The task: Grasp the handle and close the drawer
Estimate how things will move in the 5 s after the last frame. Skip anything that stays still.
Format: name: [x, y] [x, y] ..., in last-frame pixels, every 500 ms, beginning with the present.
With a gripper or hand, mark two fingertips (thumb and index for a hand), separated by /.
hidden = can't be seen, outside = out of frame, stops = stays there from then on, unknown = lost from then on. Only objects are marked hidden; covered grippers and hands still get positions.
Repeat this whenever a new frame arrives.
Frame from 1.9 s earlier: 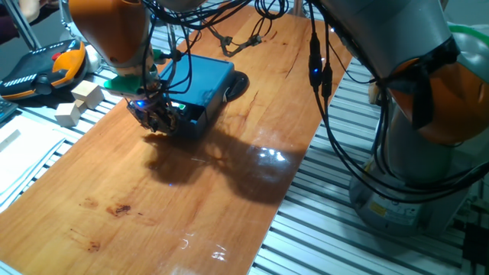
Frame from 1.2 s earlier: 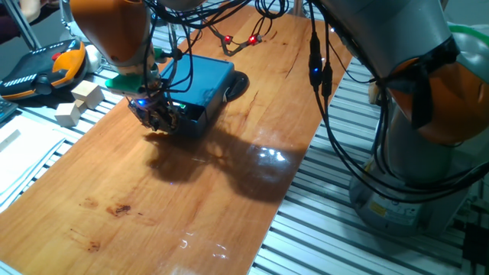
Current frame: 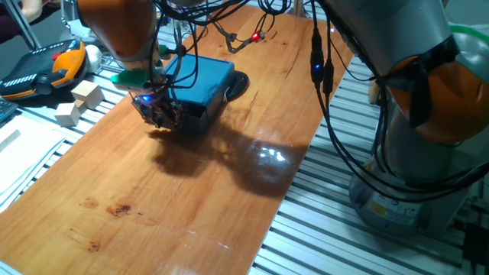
gripper: [160, 125]/[173, 127] [160, 124]/[173, 126] [161, 123]/[174, 125] [162, 122]/[175, 125] [163, 121]/[175, 123] [164, 120]/[177, 122] stops

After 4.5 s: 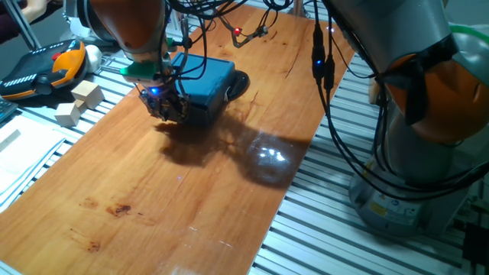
gripper: [167, 118]/[179, 120] [166, 118]/[179, 120] [159, 117]/[182, 121] [154, 119]/[179, 123] [155, 117]/[180, 121] [157, 115]/[181, 120] [158, 115]/[182, 120] [160, 115]/[183, 120] [162, 115]/[184, 120] [164, 116]/[183, 120] [168, 117]/[180, 120]

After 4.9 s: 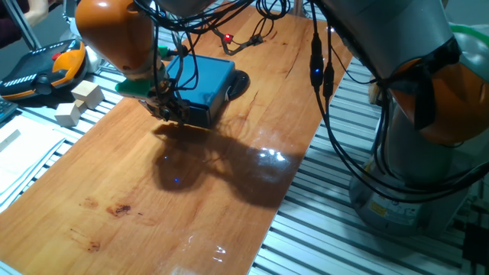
human hand: [46, 13]/[32, 23] [46, 13]/[32, 23] [46, 13]/[32, 23] [46, 13]/[32, 23] [46, 13]/[32, 23] [43, 13]/[31, 23] [38, 15]/[30, 24] stops

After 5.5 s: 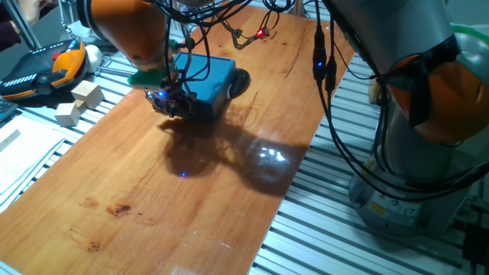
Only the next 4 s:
human hand: [36, 15]/[29, 24] [36, 15]/[29, 24] [35, 15]/[29, 24] [32, 10]/[27, 19] [27, 6]/[23, 14] outside outside outside outside
gripper: [173, 114]/[186, 115] [172, 114]/[186, 116] [164, 112]/[191, 115] [160, 112]/[188, 115] [163, 112]/[181, 114] [163, 103]/[177, 103] [172, 99]/[172, 99] [176, 95]/[176, 95] [178, 93]/[178, 93]

